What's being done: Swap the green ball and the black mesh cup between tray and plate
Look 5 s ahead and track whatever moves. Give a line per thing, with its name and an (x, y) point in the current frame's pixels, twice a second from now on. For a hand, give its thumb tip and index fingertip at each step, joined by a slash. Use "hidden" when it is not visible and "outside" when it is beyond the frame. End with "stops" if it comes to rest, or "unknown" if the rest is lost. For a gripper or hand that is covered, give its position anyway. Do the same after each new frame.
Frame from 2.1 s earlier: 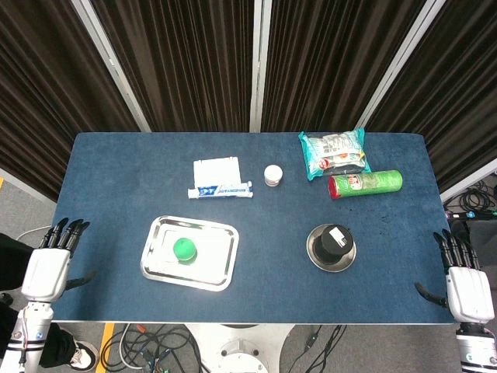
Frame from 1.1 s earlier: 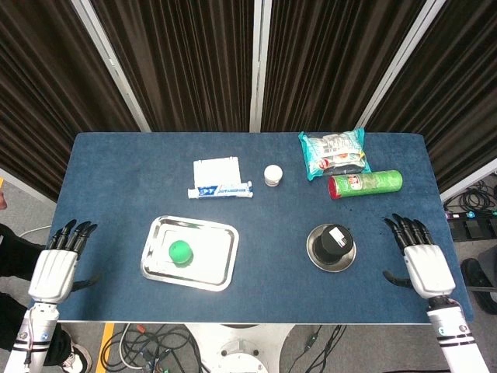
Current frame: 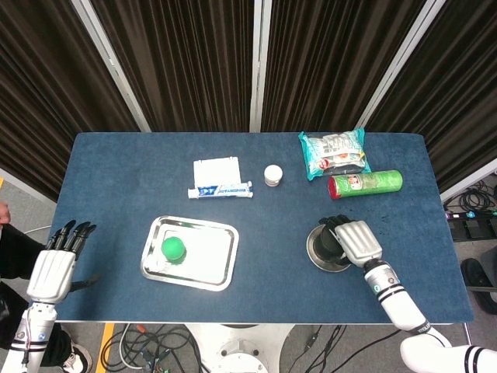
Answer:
green ball: (172, 248) (172, 254) (175, 249) (173, 251) (174, 252) (172, 252) (171, 253) (173, 254) (182, 253) (226, 255) (267, 260)
black mesh cup: (332, 245) (321, 225) (273, 210) (259, 212) stops
left robot hand: (99, 277)/(96, 225) (100, 277)/(96, 226) (101, 277)/(98, 226) (100, 277)/(97, 227) (112, 279)/(113, 229) (147, 281)/(156, 234) (169, 277)/(181, 237) (174, 274)/(185, 243) (183, 271)/(194, 243) (226, 272)/(241, 246) (266, 276)/(284, 254)
right robot hand: (335, 262)/(320, 221) (325, 244)/(311, 207) (274, 225)/(259, 192) (263, 228)/(245, 190) (295, 222)/(281, 171) (359, 225)/(365, 167) (384, 242)/(397, 184) (390, 243)/(405, 184) (394, 242)/(411, 182) (414, 241)/(442, 183) (431, 242)/(466, 185)

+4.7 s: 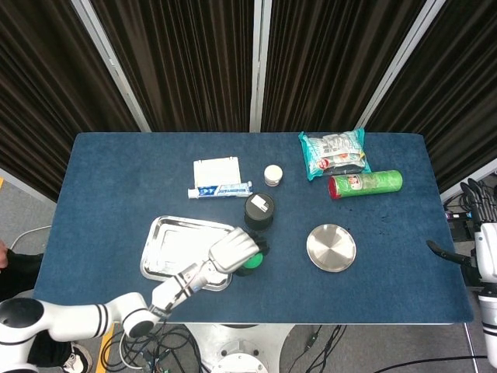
green ball: (252, 257) (278, 263) (275, 264) (272, 262) stops
black mesh cup: (259, 212) (259, 212) (259, 212) (259, 212) (259, 212) (259, 212) (259, 212) (261, 214) (226, 218) (183, 239) (181, 243)
left robot hand: (250, 274)/(268, 249) (276, 278)/(295, 256) (274, 279)/(296, 258) (273, 281)/(297, 259) (257, 246)/(281, 217) (257, 230)/(281, 192) (259, 227)/(280, 191) (259, 228)/(277, 200) (219, 234)/(241, 200) (172, 255)/(192, 219) (171, 259)/(192, 216)
right robot hand: (427, 242)/(461, 183) (433, 242)/(469, 186) (433, 242)/(468, 186) (433, 242)/(468, 185) (433, 240)/(470, 184) (431, 239)/(466, 183) (429, 239)/(463, 183) (431, 240)/(466, 185) (426, 237)/(459, 182) (416, 239)/(447, 183) (411, 240)/(437, 183)

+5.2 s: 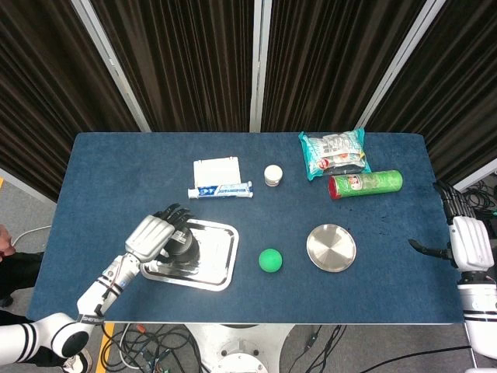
green ball: (270, 260) (270, 260) (270, 260) (270, 260) (270, 260) (271, 263) (283, 256) (320, 240) (334, 248) (331, 234) (320, 239)
left robot hand: (171, 260)/(193, 215) (137, 258)/(146, 207) (86, 269)/(79, 216) (82, 274)/(73, 224) (79, 276)/(70, 225) (78, 277)/(69, 227) (78, 276)/(68, 227) (78, 275)/(68, 225) (79, 274)/(69, 225) (80, 277)/(69, 227) (77, 278)/(67, 228)
right robot hand: (409, 240)/(433, 183) (367, 239)/(372, 181) (292, 270)/(265, 222) (278, 278)/(250, 234) (275, 281)/(248, 241) (274, 278)/(257, 249) (283, 271)/(269, 242) (317, 254)/(309, 226) (330, 262)/(322, 233) (349, 258)/(346, 206) (423, 285)/(447, 234)

